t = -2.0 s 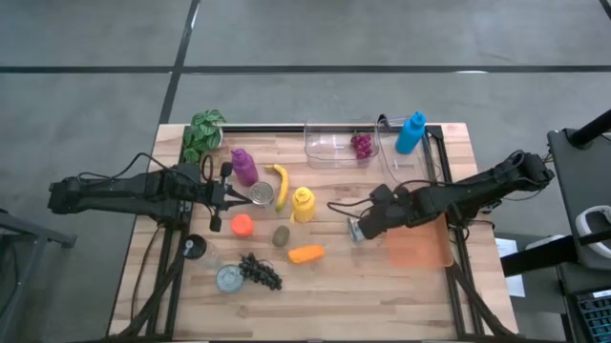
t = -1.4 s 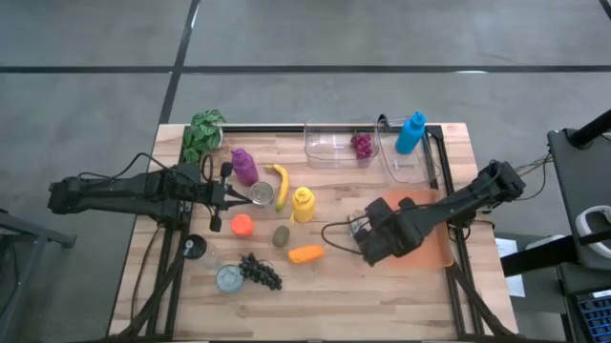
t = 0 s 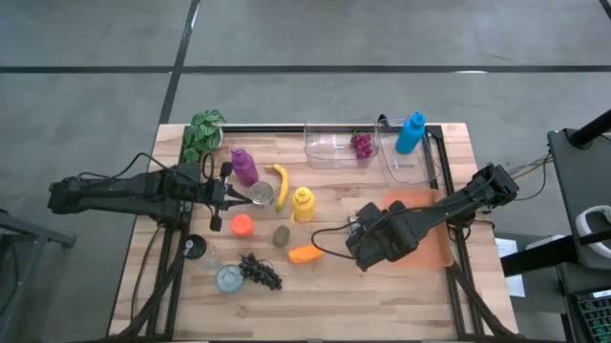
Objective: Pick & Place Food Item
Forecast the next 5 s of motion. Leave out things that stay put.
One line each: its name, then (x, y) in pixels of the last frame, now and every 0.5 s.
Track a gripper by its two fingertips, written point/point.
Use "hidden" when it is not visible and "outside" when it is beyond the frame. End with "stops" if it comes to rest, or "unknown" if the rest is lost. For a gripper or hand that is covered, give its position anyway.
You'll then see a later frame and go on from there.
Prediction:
robot's right gripper: (363, 228)/(373, 220) (358, 231)/(370, 221) (356, 230)/(370, 220) (356, 230)/(372, 219) (349, 231)/(370, 219) (345, 230)/(367, 219) (345, 230)/(366, 221) (348, 228)/(362, 222) stops

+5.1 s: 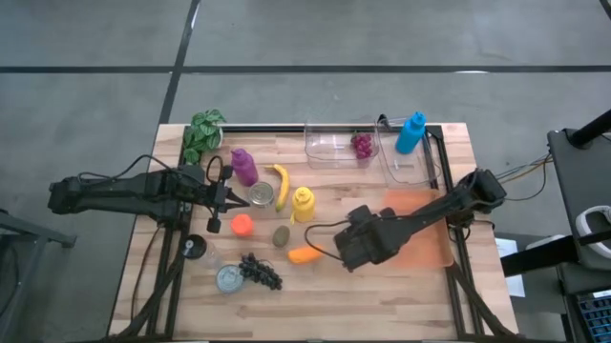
robot's right gripper: (353, 224)/(361, 220) (366, 213)/(373, 208) (395, 197)/(403, 193) (418, 205)/(427, 203) (426, 209)/(435, 208) (426, 209)/(435, 208) (425, 208)/(434, 207) (421, 213)/(430, 212) stops

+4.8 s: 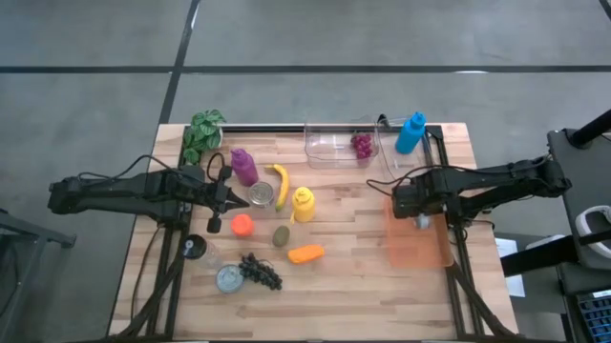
robot's left gripper: (249, 205)/(249, 206) (249, 205)/(249, 206) (249, 205)/(249, 206) (249, 205)/(249, 206) (249, 205)/(249, 206) (249, 205)/(249, 206) (250, 205)/(249, 206) (253, 201)/(253, 201) (265, 197)/(265, 197) (279, 200)/(279, 202) (284, 207)/(284, 211)
robot's right gripper: (416, 212)/(425, 211) (417, 211)/(426, 210) (420, 209)/(429, 209) (419, 209)/(429, 209) (417, 210)/(430, 208) (419, 207)/(433, 205) (406, 182)/(419, 179) (391, 183)/(403, 178) (370, 196)/(380, 187) (366, 206)/(375, 196) (366, 206)/(374, 196)

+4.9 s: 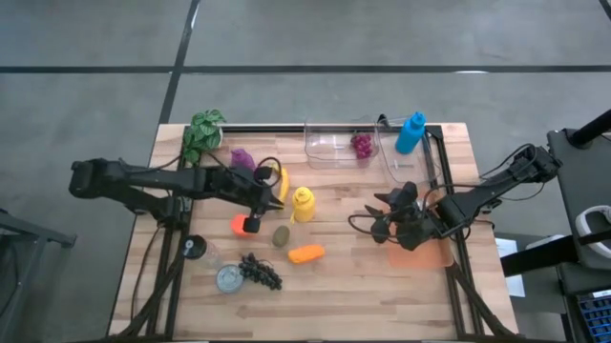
yellow bottle: (304, 205) (304, 205) (310, 204) (316, 202) (322, 201) (330, 198) stops
robot's left gripper: (284, 205)/(283, 209) (286, 207)/(286, 209) (297, 208)/(296, 211) (308, 207)/(308, 210) (307, 209)/(306, 211) (320, 209)/(320, 212) (324, 208)/(323, 211) (305, 199)/(304, 201) (285, 193)/(285, 196) stops
robot's right gripper: (366, 206)/(374, 196) (366, 207)/(374, 197) (366, 207)/(374, 197) (366, 207)/(374, 197) (366, 207)/(374, 197) (365, 207)/(374, 197) (365, 205)/(374, 195) (360, 202)/(368, 191) (352, 189)/(361, 178) (337, 187)/(346, 176) (329, 184)/(337, 174)

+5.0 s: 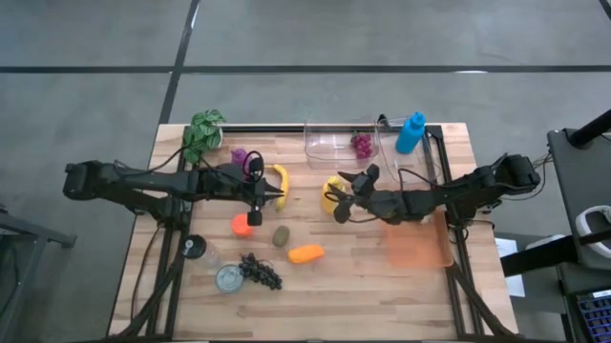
yellow bottle: (333, 195) (333, 195) (332, 194) (333, 192) (333, 190) (356, 159) (373, 135) (385, 126) (393, 122) (398, 128) (396, 133)
robot's right gripper: (329, 184)/(337, 174) (329, 184)/(335, 177) (330, 183)/(332, 180) (330, 183)/(333, 180) (333, 176)/(335, 173) (364, 144)/(367, 142) (386, 118)/(390, 117) (395, 109)/(399, 108) (402, 104)/(406, 103) (406, 106)/(410, 106) (399, 110)/(403, 110)

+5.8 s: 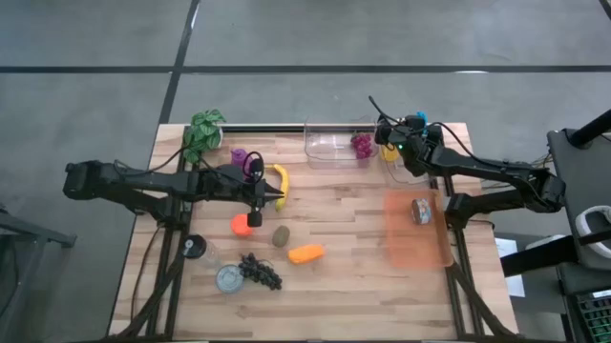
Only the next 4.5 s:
robot's left gripper: (284, 194)/(284, 197) (284, 194)/(284, 197) (284, 194)/(284, 197) (284, 194)/(284, 197) (284, 194)/(284, 197) (285, 193)/(284, 196) (285, 192)/(285, 196) (284, 182)/(285, 195) (290, 180)/(292, 196) (289, 180)/(293, 194)
robot's right gripper: (401, 119)/(404, 120) (400, 119)/(405, 120) (398, 120)/(407, 121) (398, 111)/(409, 111) (377, 129)/(384, 126) (353, 167)/(355, 166) (346, 183)/(347, 182) stops

